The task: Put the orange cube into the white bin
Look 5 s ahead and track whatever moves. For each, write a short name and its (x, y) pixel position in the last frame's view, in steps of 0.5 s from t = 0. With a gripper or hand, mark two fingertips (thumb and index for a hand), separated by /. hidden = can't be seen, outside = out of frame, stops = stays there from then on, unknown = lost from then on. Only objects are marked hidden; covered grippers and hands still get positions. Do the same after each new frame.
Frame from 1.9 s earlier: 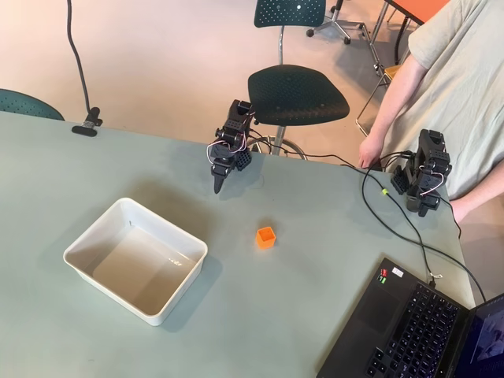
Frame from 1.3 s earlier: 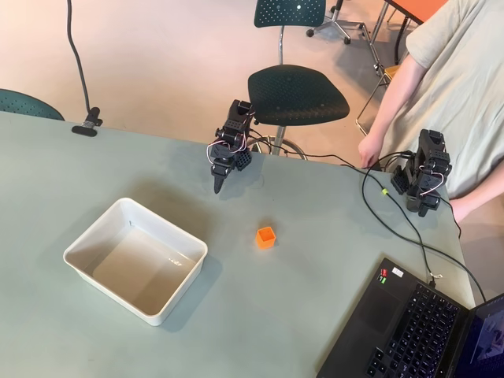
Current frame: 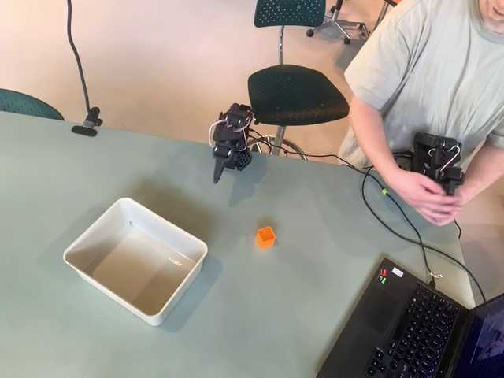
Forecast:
black robot gripper: (215, 183)/(216, 181) (244, 189)/(243, 187) (265, 200)/(263, 197) (273, 219)/(265, 210) (276, 234)/(266, 220) (275, 242)/(264, 224) (273, 250)/(263, 229) (269, 248)/(262, 230) (266, 245)/(262, 229) stops
hand on the left: (444, 191)/(461, 202) (476, 205)/(488, 216) (499, 224)/(502, 234) (501, 237)/(502, 249) (501, 249)/(502, 261) (499, 257)/(502, 268) (496, 265)/(502, 275) (492, 264)/(497, 274) (489, 262)/(495, 272) stops
hand on the right: (445, 206)/(434, 220) (458, 206)/(454, 222) (460, 208)/(461, 224) (459, 215)/(461, 232) (458, 221)/(461, 238) (457, 224)/(459, 241) (455, 228)/(457, 244) stops

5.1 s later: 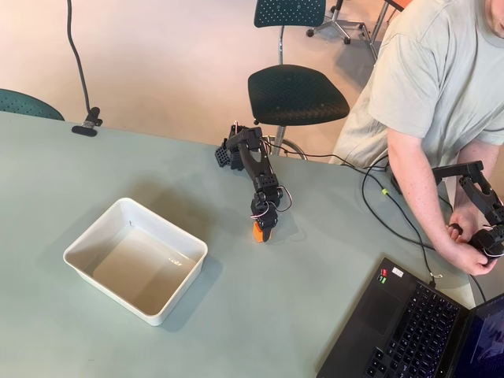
orange cube: (262, 231) (262, 231) (259, 225) (208, 249) (157, 272) (121, 287) stops
black robot gripper: (265, 241)/(262, 229) (265, 242)/(262, 229) (261, 235)/(257, 224) (217, 238)/(209, 228) (172, 240)/(162, 231) (150, 232)/(137, 226) (200, 170)/(195, 158) (215, 151)/(210, 143) (214, 182)/(212, 170) (213, 193)/(211, 188) (212, 195)/(212, 192)
hand on the left: (487, 261)/(493, 271) (491, 261)/(495, 272) (502, 223)/(502, 240) (476, 230)/(486, 247) (449, 236)/(469, 255) (461, 221)/(488, 237) (479, 167)/(499, 182) (467, 160)/(489, 173) (446, 187)/(470, 197) (436, 201)/(457, 212) (429, 206)/(447, 217)
hand on the right: (454, 230)/(456, 244) (456, 232)/(458, 246) (482, 220)/(477, 242) (460, 234)/(450, 252) (437, 248)/(423, 263) (434, 235)/(424, 249) (451, 192)/(447, 202) (446, 182)/(439, 193) (430, 205)/(421, 216) (430, 211)/(417, 222) (435, 210)/(423, 220)

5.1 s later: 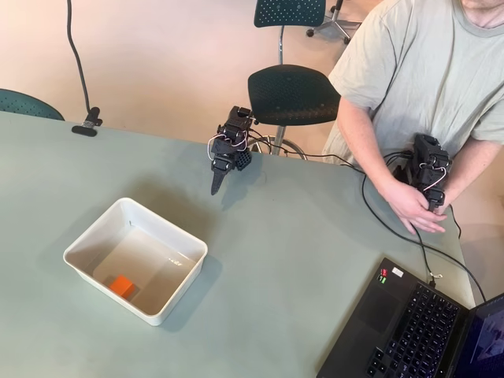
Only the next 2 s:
hand on the left: (428, 207)/(446, 218) (422, 206)/(439, 220) (418, 205)/(432, 219) (415, 201)/(424, 212) (391, 169)/(396, 182)
hand on the right: (436, 209)/(424, 220) (431, 210)/(425, 217) (430, 210)/(427, 217) (432, 209)/(430, 216) (441, 201)/(435, 215)

